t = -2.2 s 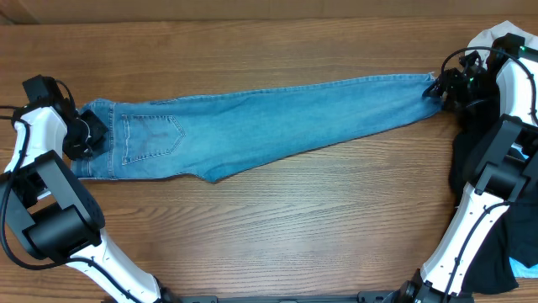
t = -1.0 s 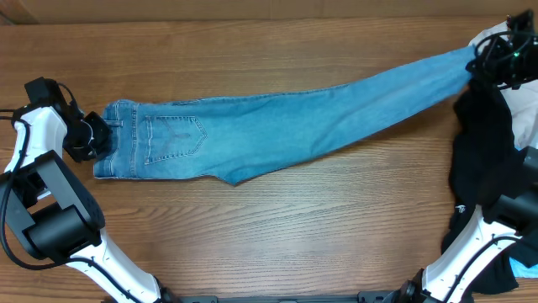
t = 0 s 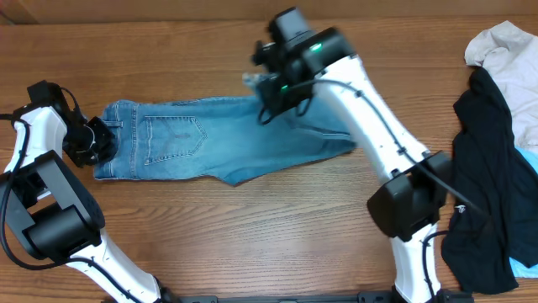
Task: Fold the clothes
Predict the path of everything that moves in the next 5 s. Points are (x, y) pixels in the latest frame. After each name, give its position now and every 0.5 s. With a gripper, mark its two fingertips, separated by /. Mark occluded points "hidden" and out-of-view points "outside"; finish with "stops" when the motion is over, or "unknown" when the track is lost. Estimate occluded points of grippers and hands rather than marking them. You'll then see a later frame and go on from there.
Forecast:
blue denim jeans: (225, 137) (223, 137) (221, 137) (219, 136) (217, 137) (216, 138) (216, 138) (216, 138) (216, 138) (212, 139) (203, 141)
robot's left gripper: (110, 155)/(115, 150) (110, 155)/(115, 150) (110, 155)/(115, 150) (109, 156)/(116, 149) (87, 150)/(108, 132) (86, 124)/(106, 108) (120, 103)/(135, 96) (123, 106)/(123, 106) (130, 121)/(130, 121) (115, 132)/(117, 131) (84, 158)/(107, 140)
robot's right gripper: (267, 107)/(267, 107) (241, 131)/(241, 131) (226, 132)/(226, 132) (220, 138)/(234, 129) (280, 123)/(298, 117) stops

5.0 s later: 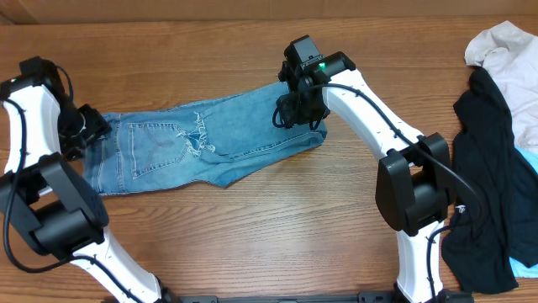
blue denim jeans: (203, 141) (203, 141) (203, 140) (204, 140) (204, 140) (204, 140) (204, 140) (202, 138) (140, 131) (145, 102) (166, 109)
robot's left gripper: (84, 158)/(107, 140) (67, 182)/(92, 160) (85, 168)/(108, 148) (83, 168)/(107, 147) (83, 166)/(104, 150) (92, 161)/(104, 152) (100, 156)/(101, 155) (92, 149)/(92, 149) (22, 109)/(23, 109) (69, 43)/(69, 42) (127, 44)/(128, 44)
robot's right gripper: (283, 124)/(301, 118) (283, 125)/(302, 120) (284, 125)/(302, 120) (284, 125)/(302, 120) (284, 126)/(302, 120) (284, 126)/(302, 120) (284, 126)/(302, 120) (289, 118)/(307, 113) (326, 105)/(344, 104) (312, 117)/(328, 116) (261, 130)/(276, 126)

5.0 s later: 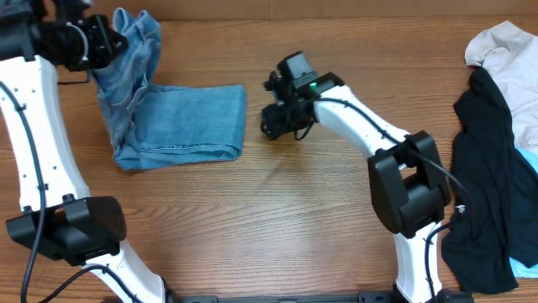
blue denim jeans: (166, 109) (172, 113) (179, 117) (183, 121) (182, 125) (181, 125) (180, 124) (181, 127) (182, 131) (184, 132) (186, 134)
robot's left gripper: (127, 44)/(128, 44) (158, 46)/(159, 46) (181, 62)/(181, 62) (206, 73)/(206, 73) (204, 76)/(217, 73) (187, 85)/(199, 83) (123, 107)/(134, 102) (132, 150)/(143, 145) (150, 166)/(156, 163) (156, 143)/(164, 138) (142, 95)/(164, 92)
robot's right gripper: (261, 130)/(276, 126) (240, 133)/(254, 127) (238, 146)/(252, 141) (238, 146)/(252, 141) (238, 146)/(252, 141) (247, 148)/(262, 144) (218, 123)/(227, 117) (204, 153)/(213, 150) (221, 151)/(232, 151) (280, 111)/(297, 111) (262, 106)/(280, 103)

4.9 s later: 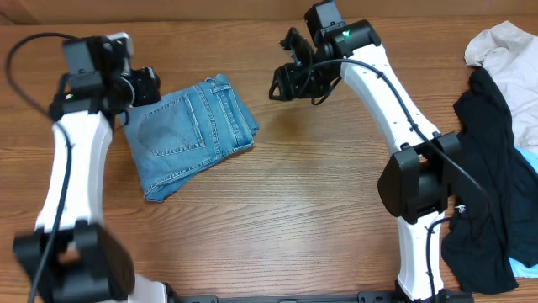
blue denim jeans: (186, 133) (184, 152) (183, 169) (183, 169) (185, 169) (182, 169) (134, 170) (84, 165) (79, 152) (75, 141) (77, 142)
robot's left gripper: (137, 89)/(160, 84) (149, 137)/(165, 133) (153, 187)/(167, 181) (131, 135)/(161, 123) (152, 138)/(180, 132) (171, 136)/(172, 136) (83, 152)/(85, 151) (42, 134)/(44, 133) (18, 125)/(55, 102) (96, 110)/(123, 96) (153, 146)/(159, 144)
robot's right gripper: (268, 101)/(286, 98) (228, 158)/(243, 150) (230, 152)/(247, 143) (246, 146)/(267, 137) (247, 145)/(268, 137) (249, 147)/(270, 138) (295, 127)/(317, 125) (302, 124)/(325, 122) (302, 125)/(325, 123) (302, 126)/(326, 125) (303, 130)/(327, 128)

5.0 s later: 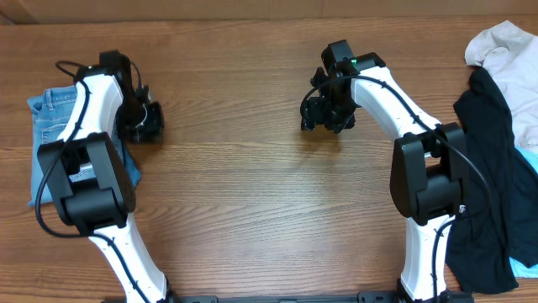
blue denim jeans: (77, 142) (76, 142) (66, 141) (62, 141) stops
robot's left gripper: (154, 143)/(160, 141) (121, 160)/(122, 160) (106, 159)/(106, 158) (92, 147)/(96, 145) (126, 102)/(158, 95) (170, 118)/(210, 113) (169, 141)/(211, 134) (169, 144)/(216, 142) (145, 173)/(193, 167) (148, 179)/(194, 175) (152, 183)/(197, 179)
robot's right gripper: (303, 130)/(327, 128) (302, 128)/(327, 127) (302, 127)/(326, 125) (301, 123)/(325, 121) (320, 92)/(352, 93) (364, 92)/(398, 101) (376, 109)/(415, 120) (386, 133)/(428, 139) (393, 168)/(438, 169) (388, 176)/(432, 177) (386, 178)/(432, 172)

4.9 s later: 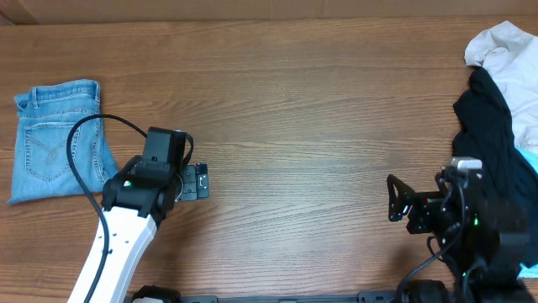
robot's left gripper: (152, 182)/(196, 178) (155, 186)/(198, 183) (155, 186)/(199, 183) (155, 186)/(199, 183) (155, 186)/(199, 183) (143, 169)/(189, 163) (141, 178)/(186, 172) (140, 174)/(185, 171) (142, 179)/(187, 177) stops
robot's right gripper: (388, 178)/(434, 174) (379, 177)/(424, 166) stops

